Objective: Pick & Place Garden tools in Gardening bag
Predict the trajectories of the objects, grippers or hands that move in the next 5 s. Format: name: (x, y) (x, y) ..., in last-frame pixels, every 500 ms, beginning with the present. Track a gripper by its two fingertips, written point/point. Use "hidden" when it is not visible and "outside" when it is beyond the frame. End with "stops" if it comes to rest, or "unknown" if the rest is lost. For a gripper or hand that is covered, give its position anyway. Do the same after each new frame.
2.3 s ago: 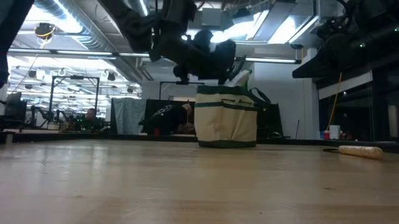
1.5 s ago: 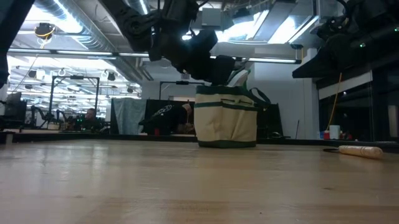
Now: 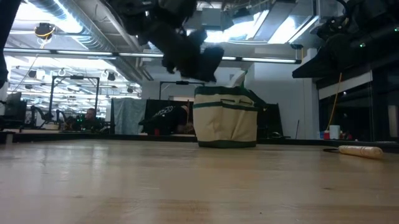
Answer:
beige and green gardening bag: (226, 116) (237, 116) (244, 115) stops
robot's left gripper: (208, 79)/(215, 79) (218, 97)/(219, 96) (226, 74)/(226, 74) (229, 31)/(229, 31) (233, 3)/(233, 2) outside outside (221, 19)/(222, 17) (217, 33)/(218, 31) (214, 37)/(215, 36) (196, 58)/(197, 57)

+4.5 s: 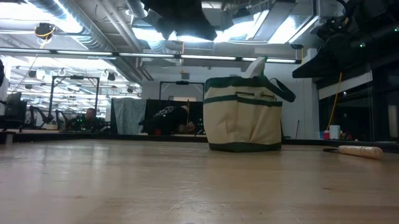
wooden-handled garden tool: (356, 151) (356, 151) (356, 151) (356, 151) (356, 151) (356, 151) (361, 152) (363, 151) (353, 144) (324, 118) (283, 78)
robot's left gripper: (214, 37)/(215, 36) (196, 58)/(197, 57) (194, 55)/(195, 55) (194, 52)/(195, 52) (193, 50)/(194, 50) (193, 50)/(194, 50) (193, 50)/(194, 50) (193, 50)/(194, 50) (191, 39)/(192, 39) (182, 14)/(183, 13) (193, 10)/(194, 8)
robot's right gripper: (293, 70)/(293, 73) (293, 70)/(293, 73) (291, 64)/(292, 71) (296, 51)/(296, 68) (348, 110)/(360, 123) (345, 134)/(357, 141) (348, 147)/(359, 152) (347, 147)/(351, 148) (334, 143)/(336, 144) (303, 112)/(306, 113) (272, 72)/(274, 73)

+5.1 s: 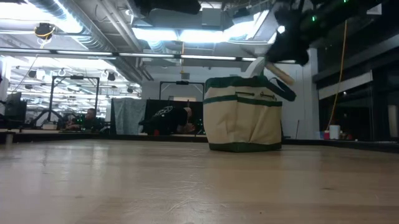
wooden-handled garden tool: (274, 70) (258, 34) (244, 11) (235, 8) (226, 5) (221, 4) (210, 2) (207, 2) (207, 3) (209, 4) (218, 5)
robot's left gripper: (196, 11)/(197, 9) (220, 15)/(222, 13) (233, 13)/(240, 3) (237, 12)/outside (240, 20)/(247, 12) (232, 30)/(235, 27) (211, 26)/(213, 23) (209, 13)/(211, 10) (210, 11)/(212, 7) (212, 14)/(214, 10) (223, 32)/(225, 28)
robot's right gripper: (263, 61)/(265, 63) outside/(241, 4) outside outside outside outside outside/(285, 8) (315, 5)/(306, 17) (310, 18)/(301, 28) (310, 53)/(302, 60) (304, 85)/(302, 89)

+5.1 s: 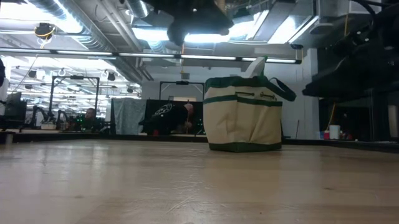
wooden-handled garden tool: (220, 5) (223, 7) (222, 6) (221, 5) (220, 5) (227, 6) (239, 9) (246, 26) (247, 40) (247, 44) (246, 46)
robot's left gripper: (227, 29)/(230, 25) (228, 33)/(231, 29) (230, 30)/(232, 26) (233, 22)/(235, 18) (231, 24)/(234, 20) (244, 30)/(246, 27) (251, 27)/(254, 23) (253, 55)/(256, 53) (251, 69)/(254, 67) (249, 74)/(252, 71) (247, 77)/(251, 75)

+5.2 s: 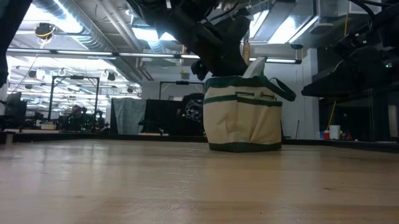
wooden-handled garden tool: (246, 47) (244, 55) (246, 61) hidden hidden hidden hidden hidden hidden hidden hidden
robot's left gripper: (247, 78)/(250, 76) (241, 87)/(244, 85) (239, 89)/(243, 86) (238, 90)/(244, 86) (237, 75)/(244, 69) (220, 23)/(222, 17) (171, 10)/(171, 5) (143, 27)/(143, 24) (140, 49)/(140, 48) (140, 57)/(140, 57) (141, 57)/(141, 57)

